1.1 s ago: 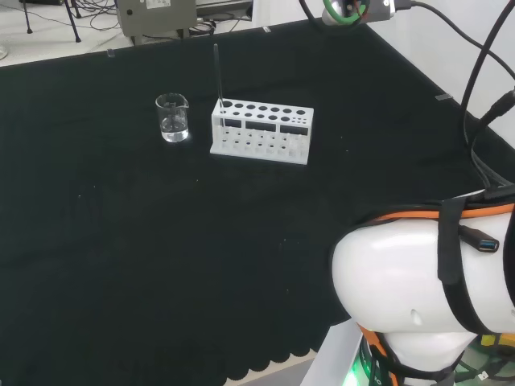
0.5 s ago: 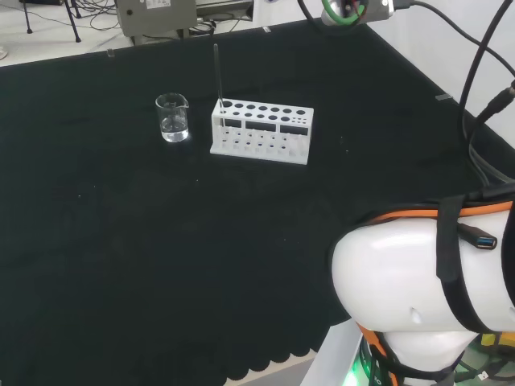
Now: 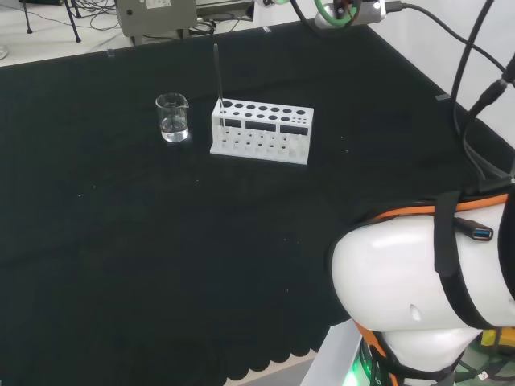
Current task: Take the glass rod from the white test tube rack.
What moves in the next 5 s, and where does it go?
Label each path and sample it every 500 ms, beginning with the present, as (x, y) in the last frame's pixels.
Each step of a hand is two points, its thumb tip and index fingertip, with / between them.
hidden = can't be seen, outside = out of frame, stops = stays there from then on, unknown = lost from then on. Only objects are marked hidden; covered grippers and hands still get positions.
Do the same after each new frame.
white robot hand: outside outside outside outside outside outside (215, 19)/(201, 21) (214, 32)/(201, 35) (213, 43)/(200, 47) (215, 54)/(202, 58) (218, 60)/(207, 63)

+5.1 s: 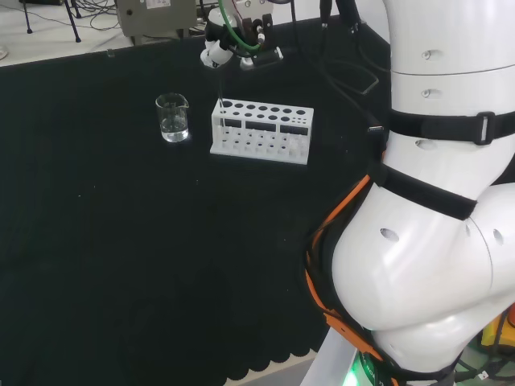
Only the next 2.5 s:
glass rod: (220, 88) (222, 88) (222, 88) (222, 80) (222, 53) (223, 47)
white robot hand: (219, 61)/(208, 64) (223, 61)/(215, 64) (223, 60)/(216, 62) (223, 54)/(215, 54) (223, 34)/(214, 33) (224, 31)/(215, 29)

